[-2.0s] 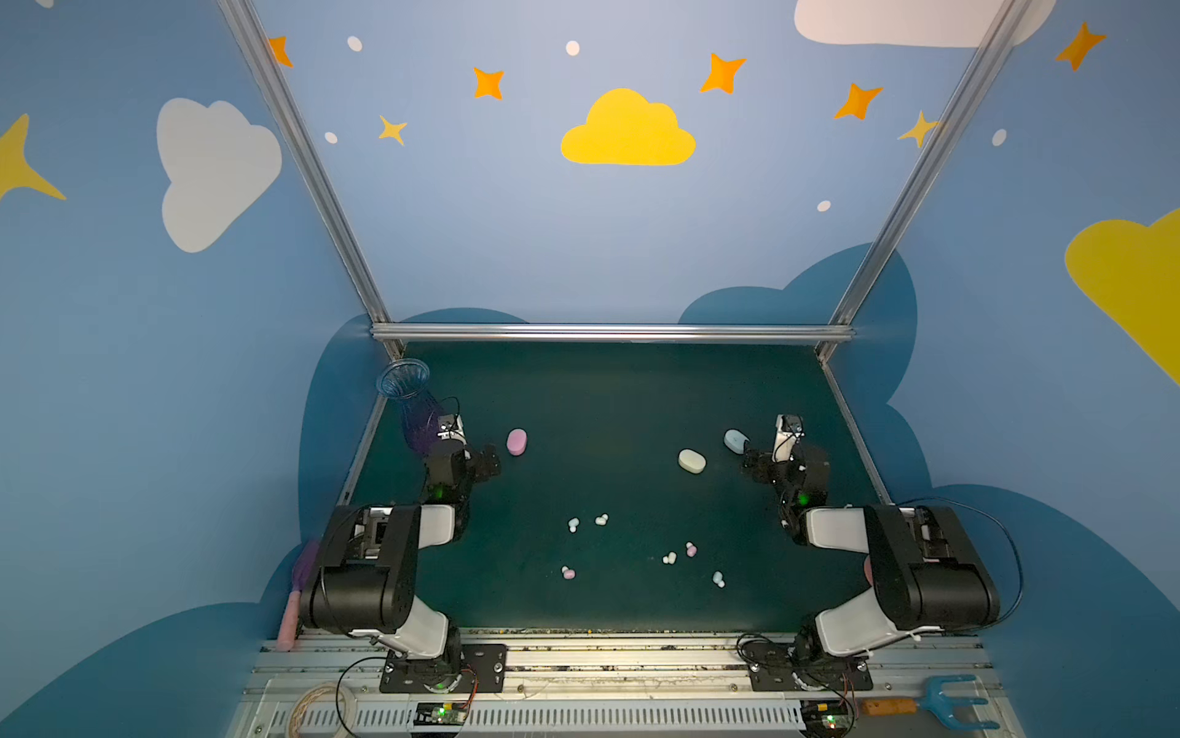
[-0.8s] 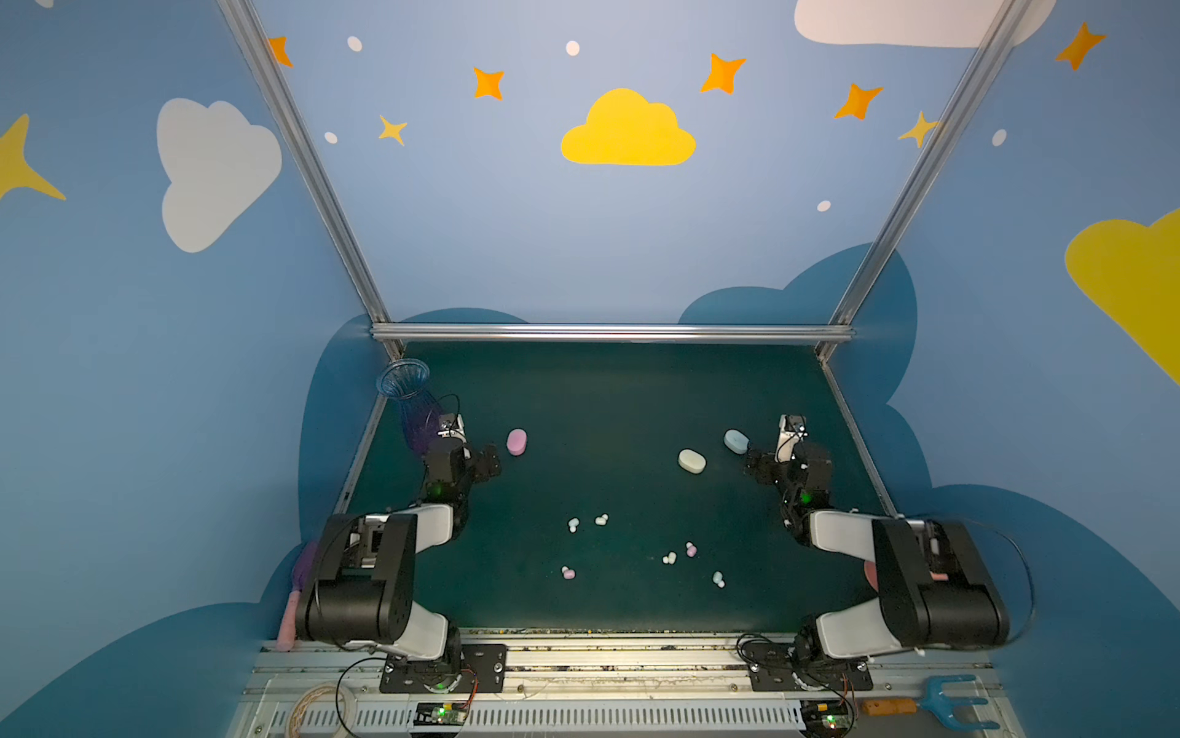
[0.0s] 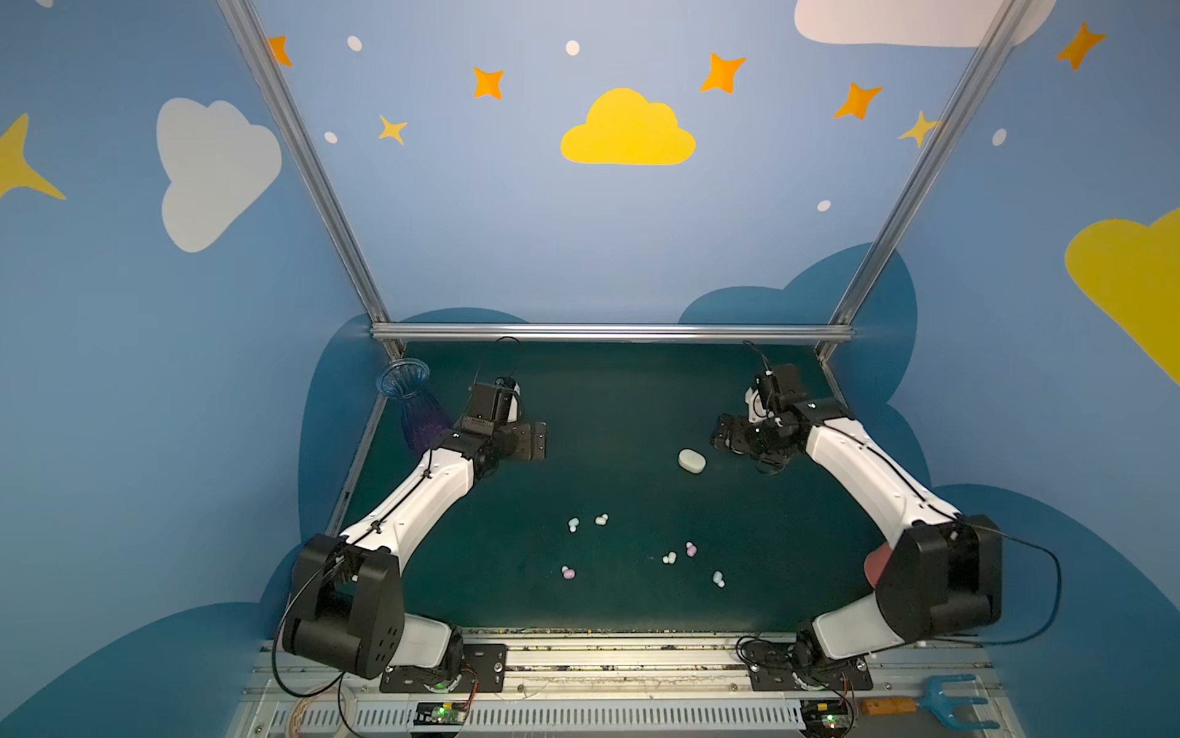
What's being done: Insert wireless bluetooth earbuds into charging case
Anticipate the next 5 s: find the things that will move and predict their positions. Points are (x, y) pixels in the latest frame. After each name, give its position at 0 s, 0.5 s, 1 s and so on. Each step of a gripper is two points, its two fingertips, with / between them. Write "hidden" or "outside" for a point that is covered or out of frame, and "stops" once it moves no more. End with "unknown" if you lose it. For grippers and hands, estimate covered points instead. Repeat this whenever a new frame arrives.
left gripper: (548, 452)/(548, 432) (559, 450)/(555, 437) (562, 446)/(557, 434) (562, 444)/(557, 433) (562, 443)/(557, 432) (562, 443)/(557, 432) (562, 443)/(557, 432) (562, 443)/(557, 432) (562, 443)/(557, 432) (581, 463)/(580, 451) (610, 494)/(614, 481)
right gripper: (712, 443)/(717, 424) (721, 459)/(690, 439) (718, 461)/(680, 437) (711, 471)/(670, 448) (710, 474)/(671, 451) (709, 474)/(674, 453) (708, 473)/(676, 454) (707, 472)/(678, 455) (706, 471)/(680, 456) (698, 469)/(679, 454) (685, 466)/(676, 452)

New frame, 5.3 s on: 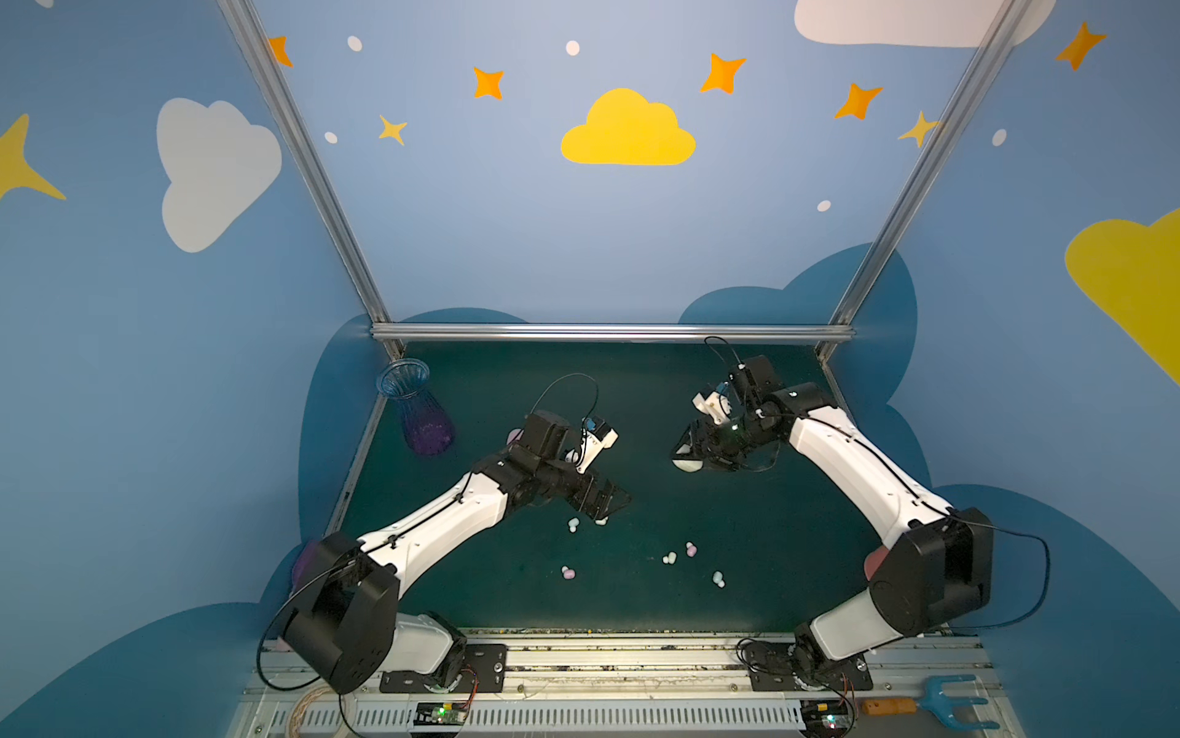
mint green charging case: (688, 461) (677, 470) (666, 478) (659, 484) stops
left gripper: (625, 511)/(632, 496) (636, 512)/(643, 494) (648, 512)/(654, 492) (655, 511)/(660, 489) (657, 506)/(659, 484) (658, 502)/(658, 480) (660, 500)/(658, 482) (660, 500)/(660, 485) (662, 505)/(663, 491) stops
right gripper: (678, 465)/(675, 450) (671, 473)/(668, 458) (664, 481)/(662, 466) (660, 486)/(658, 471) (660, 487)/(656, 474) (660, 489)/(655, 476) (664, 491)/(656, 474) (669, 494)/(660, 470) (687, 498)/(682, 478) (694, 500)/(692, 483) (674, 503)/(673, 488)

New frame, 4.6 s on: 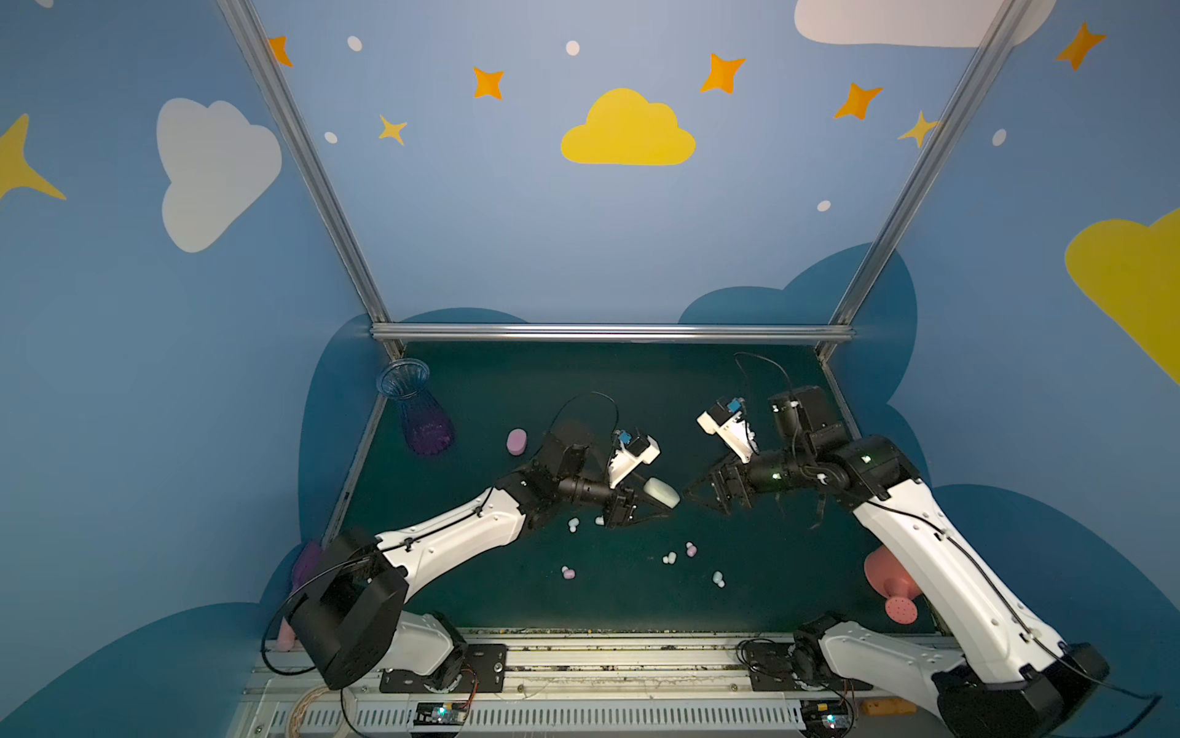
mint green charging case: (662, 493) (662, 491) (658, 489) (664, 489) (658, 487) (621, 482) (612, 475) stops
left gripper: (669, 509)/(669, 496) (669, 507)/(669, 494) (667, 506)/(667, 493) (671, 517)/(673, 504) (664, 515)/(666, 502) (629, 509)/(631, 496) (621, 503)/(623, 490) stops
right gripper: (688, 500)/(686, 483) (671, 504)/(669, 489) (667, 502)/(666, 487) (677, 485)/(673, 472) (682, 478)/(682, 467) (677, 517)/(677, 506) (662, 551)/(647, 538) (670, 559)/(644, 542) (670, 559)/(638, 541) (665, 553)/(632, 535) (664, 551)/(634, 534)

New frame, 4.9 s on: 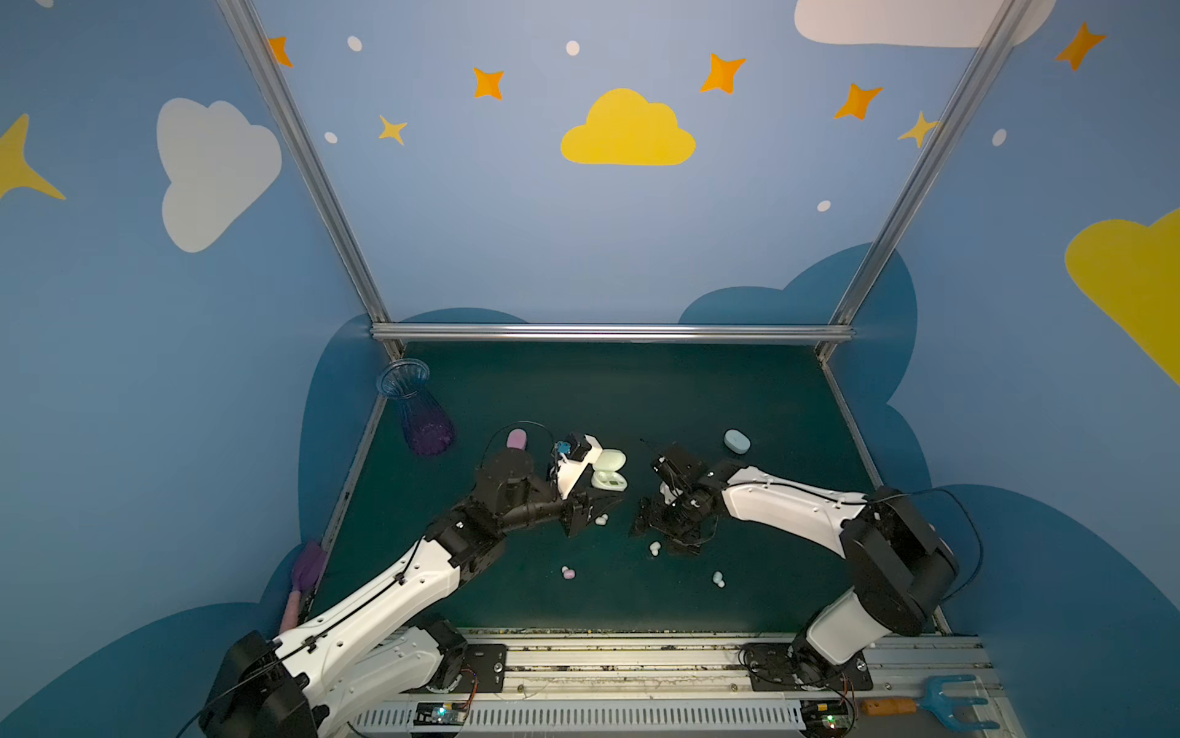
mint green charging case: (608, 470) (603, 470) (601, 474) (599, 476) (600, 477) (611, 478) (642, 472) (673, 464) (684, 472) stops
mint green earbud: (655, 548) (656, 552) (654, 551) (653, 550) (657, 547) (674, 516) (699, 480) (704, 482) (698, 483) stops
left gripper: (619, 498)/(621, 485) (616, 498)/(616, 485) (613, 501)/(614, 488) (610, 504)/(612, 491) (611, 504)/(613, 492) (622, 506)/(624, 493) (652, 500)/(653, 487) (681, 494)/(683, 481) (690, 501)/(691, 488) stops
right gripper: (664, 552)/(631, 533) (664, 550)/(645, 537) (661, 550)/(645, 539) (658, 550)/(647, 542) (660, 545)/(652, 541) (676, 516)/(669, 511) (699, 482)/(695, 474) (702, 482)/(699, 474) (698, 482)/(694, 475) stops

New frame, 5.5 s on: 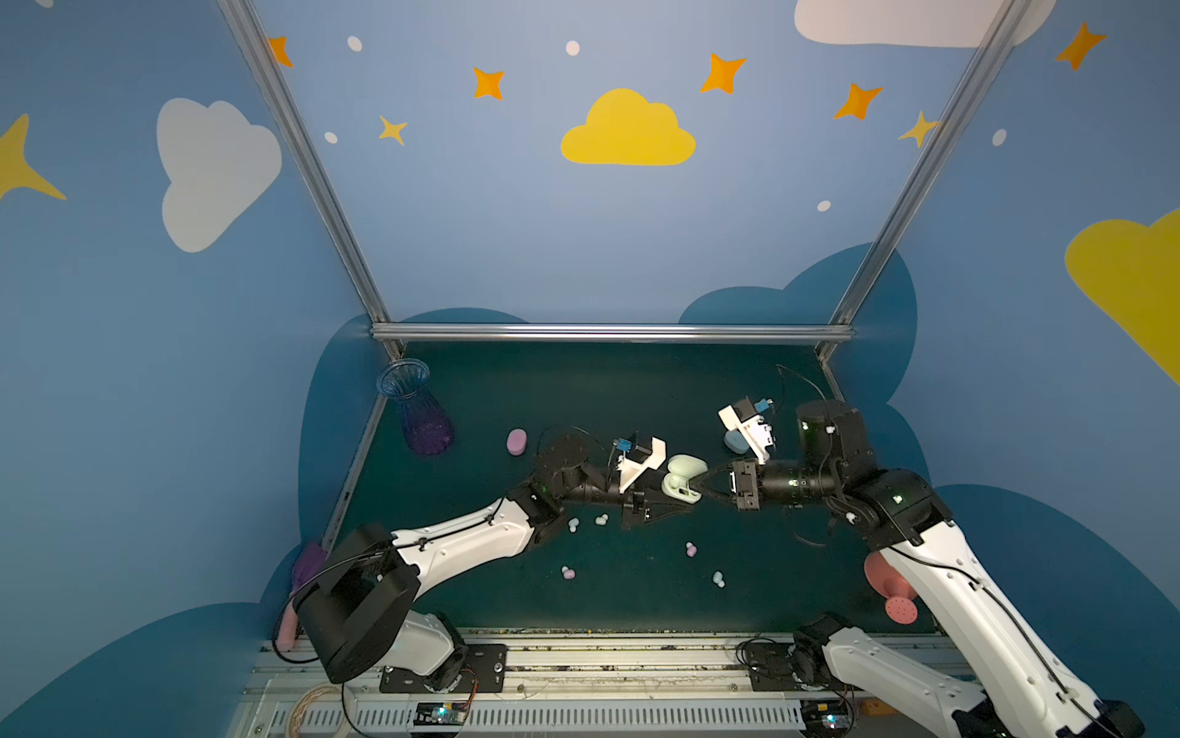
mint green charging case: (684, 478) (684, 477) (685, 477) (678, 478) (629, 448) (580, 419) (558, 405) stops
mint green earbud: (693, 487) (690, 487) (689, 489) (686, 492) (638, 461) (590, 430) (567, 416) stops
left gripper: (690, 509)/(691, 494) (690, 508)/(691, 493) (691, 509)/(692, 494) (686, 508)/(687, 494) (642, 477)/(640, 464) (598, 445)/(593, 434) (575, 429)/(569, 420) stops
right gripper: (691, 487)/(690, 480) (688, 487)/(685, 480) (687, 487)/(683, 478) (688, 488)/(685, 476) (673, 505)/(669, 493) (657, 521)/(654, 510) (608, 518)/(601, 507) (598, 524)/(582, 513) (599, 528)/(581, 520) stops

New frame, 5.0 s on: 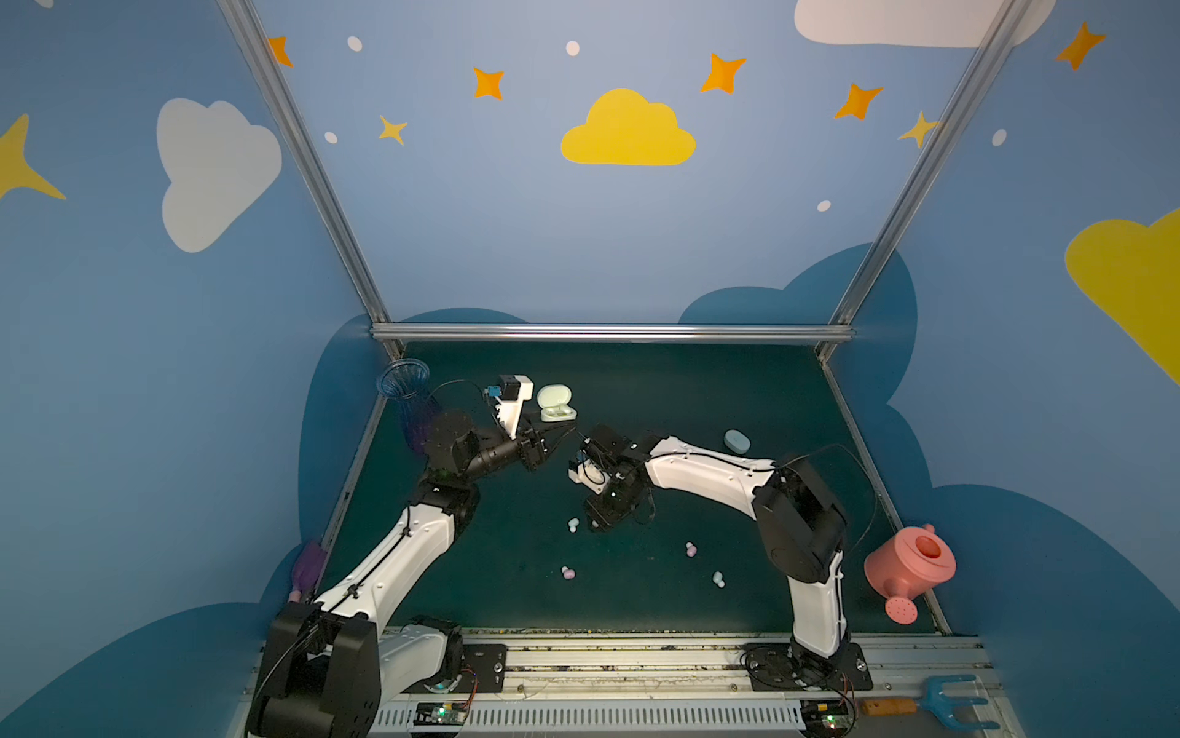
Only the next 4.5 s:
mint green charging case: (557, 402) (550, 399) (548, 397) (548, 397) (560, 403) (608, 431) (645, 450) (656, 451) stops
mint green earbud: (566, 413) (560, 409) (557, 406) (557, 407) (571, 414) (616, 442) (652, 462) (663, 466) stops
mint green earbud: hidden hidden hidden hidden hidden (673, 454) (661, 449) (651, 451) stops
left gripper: (573, 426)/(568, 417) (567, 422)/(561, 412) (566, 419)/(560, 410) (566, 419)/(560, 410) (579, 427)/(573, 417) (621, 457)/(619, 445) (655, 477)/(656, 464) (665, 480)/(667, 467) stops
right gripper: (605, 528)/(590, 522) (604, 528)/(592, 523) (603, 528)/(595, 524) (603, 529)/(596, 525) (639, 509)/(632, 505) (665, 468)/(661, 462) (661, 449)/(657, 442) (650, 450)/(646, 443) stops

